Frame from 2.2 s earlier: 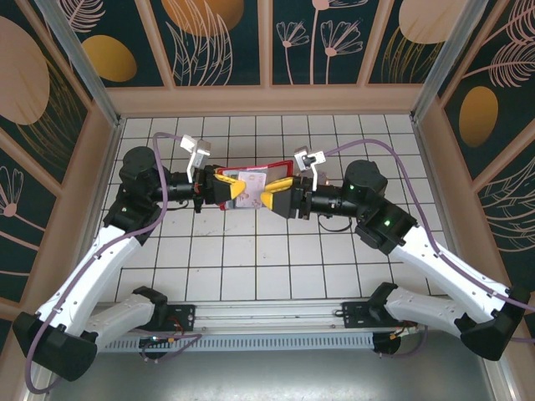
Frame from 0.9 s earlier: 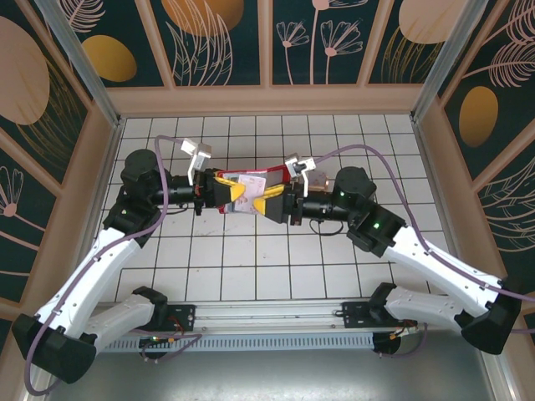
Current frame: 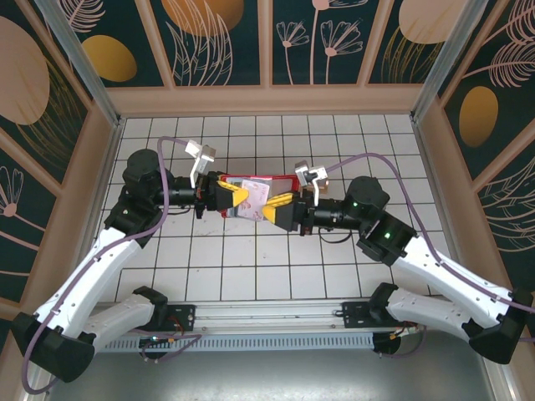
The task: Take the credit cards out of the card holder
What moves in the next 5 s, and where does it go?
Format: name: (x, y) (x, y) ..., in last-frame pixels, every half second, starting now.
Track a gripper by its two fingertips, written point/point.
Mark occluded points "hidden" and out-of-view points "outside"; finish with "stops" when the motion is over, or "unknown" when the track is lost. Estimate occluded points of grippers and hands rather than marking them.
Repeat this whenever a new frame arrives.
red card holder: (259, 197) (260, 197) (255, 186) (256, 186) (256, 188) (257, 190) (258, 192) (259, 193) (257, 190) (257, 191) (261, 193)
pink patterned card: (253, 200) (253, 200) (250, 189) (251, 189) (251, 192) (251, 194) (252, 195) (252, 195) (252, 194) (253, 195) (257, 197)
robot's right gripper: (262, 211)/(263, 206) (264, 207)/(264, 207) (273, 209)/(273, 209) (269, 194)/(271, 191) (264, 189)/(266, 186) (261, 189)/(262, 189) (270, 190)/(270, 190) (271, 192)/(273, 187) (260, 193)/(262, 189) (256, 192)/(258, 189) (263, 194)/(263, 194)

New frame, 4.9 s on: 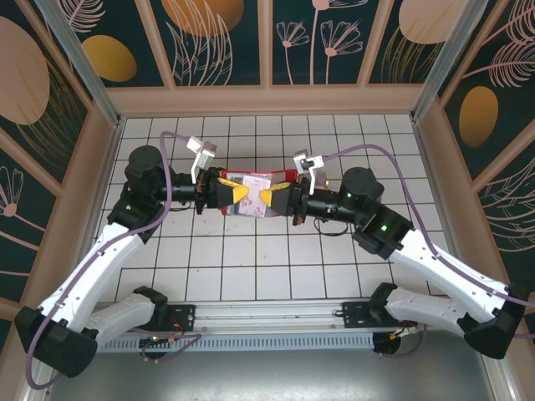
pink patterned card: (255, 196) (264, 199) (262, 203) (259, 204) (258, 205) (258, 206) (259, 207) (259, 206) (257, 202) (258, 205) (260, 208)
robot's left gripper: (247, 185)/(246, 189) (246, 186)/(246, 193) (246, 189)/(245, 195) (245, 195)/(245, 196) (245, 196)/(245, 197) (246, 195)/(246, 196) stops
robot's right gripper: (261, 192)/(261, 192) (270, 195)/(270, 194) (268, 199)/(268, 199) (262, 200)/(263, 198) (264, 202)/(264, 202) (261, 205)/(262, 201) (262, 213)/(265, 205) (262, 213)/(266, 204) (257, 213)/(260, 205) (252, 212)/(254, 203) (258, 219)/(258, 210)

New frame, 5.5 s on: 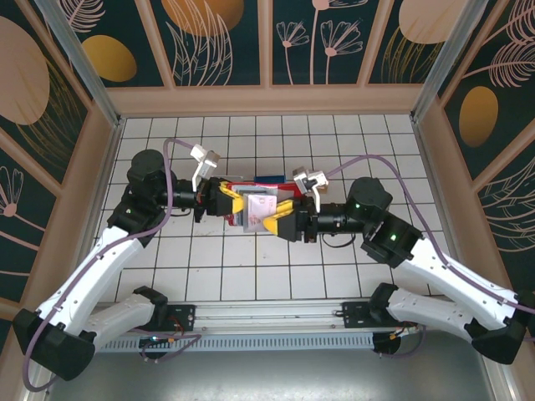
red card holder: (263, 204) (264, 203) (264, 201) (261, 198) (252, 192) (246, 188) (247, 189) (247, 192) stops
pink patterned card: (262, 212) (269, 212) (276, 212) (281, 211) hidden hidden hidden hidden (313, 176) stops
robot's left gripper: (247, 198)/(247, 199) (246, 198)/(246, 199) (246, 197)/(246, 198) (246, 190)/(246, 192) (236, 183)/(237, 184) (233, 188)/(234, 188) (234, 188)/(234, 189) (233, 192)/(234, 193) stops
robot's right gripper: (264, 223)/(264, 215) (270, 223)/(270, 220) (275, 216)/(275, 216) (294, 215)/(294, 214) (321, 175)/(321, 175) (323, 171)/(323, 171) (320, 164)/(320, 164) (317, 172)/(317, 172) (315, 175)/(315, 174) (315, 179)/(315, 179) (319, 173)/(319, 171)

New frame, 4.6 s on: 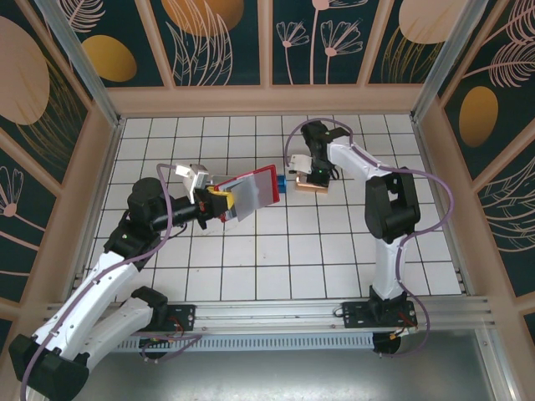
red card holder: (247, 193) (247, 194) (248, 195) (248, 193) (246, 183) (249, 176) (248, 176) (248, 176) (252, 180) (257, 184) (262, 189)
black card: hidden hidden hidden hidden hidden hidden hidden (246, 180) (248, 183) (250, 188) (252, 193)
robot's left gripper: (233, 193)/(234, 194) (233, 193)/(234, 194) (233, 194)/(234, 195) (233, 193)/(233, 194) (234, 183)/(235, 183) (238, 174)/(239, 173) (237, 174)/(238, 174) (239, 175)/(240, 175) (242, 178)/(243, 178) (246, 184)/(247, 185) (246, 187)/(246, 187)
robot's right gripper: (316, 179)/(316, 178) (319, 172)/(319, 170) (319, 172)/(319, 166) (324, 157)/(326, 147) (302, 134)/(311, 127) (257, 181)/(267, 174) (241, 191)/(261, 178) (249, 184)/(270, 171) (300, 161)/(325, 154) (263, 188)/(271, 177) (262, 199)/(267, 189)

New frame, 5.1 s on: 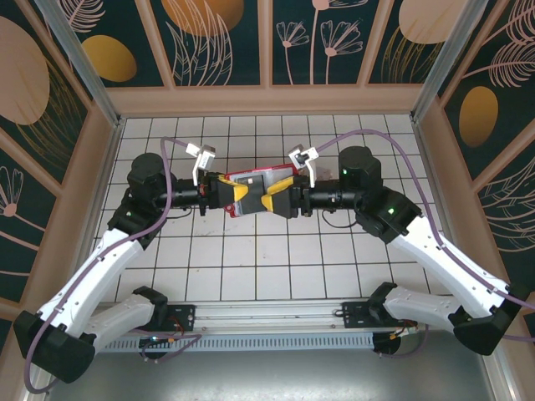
robot's right gripper: (262, 200)/(267, 189) (262, 200)/(267, 189) (259, 201)/(265, 190) (259, 201)/(264, 192) (253, 202)/(258, 192) (256, 197)/(257, 196) (262, 197)/(263, 196) (270, 193)/(271, 191) (266, 194)/(269, 189) (263, 195)/(267, 188) (260, 199)/(263, 193)

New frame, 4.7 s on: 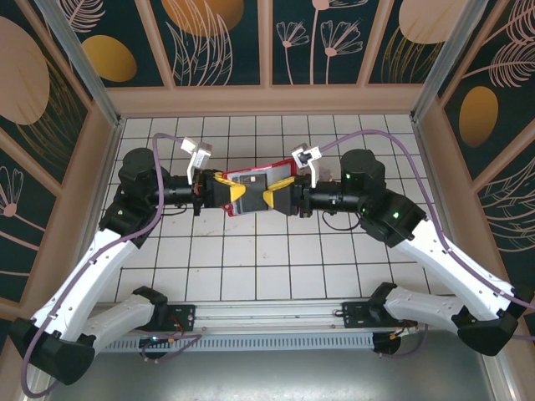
red card holder: (261, 186) (262, 189) (263, 192) (264, 193) (263, 192) (259, 187) (255, 183) (238, 190) (221, 197) stops
black card: (254, 192) (255, 194) (256, 197) (257, 198) (262, 198) (275, 195) (287, 192) (285, 181) (283, 170) (275, 170) (272, 178)
robot's left gripper: (244, 186)/(244, 187) (244, 187)/(244, 188) (245, 188)/(245, 189) (245, 188)/(245, 189) (246, 188)/(246, 190) (246, 188)/(246, 189) (239, 181)/(240, 182) (223, 182)/(224, 183) (212, 196)/(213, 197) (208, 201)/(209, 202) (207, 200)/(208, 201)
robot's right gripper: (263, 195)/(267, 189) (261, 197)/(263, 193) (264, 198)/(265, 196) (265, 198)/(266, 198) (271, 199)/(271, 199) (280, 198)/(280, 198) (294, 192)/(295, 192) (298, 172)/(298, 172) (282, 164)/(283, 164) (275, 166)/(275, 166) (273, 174)/(273, 174)

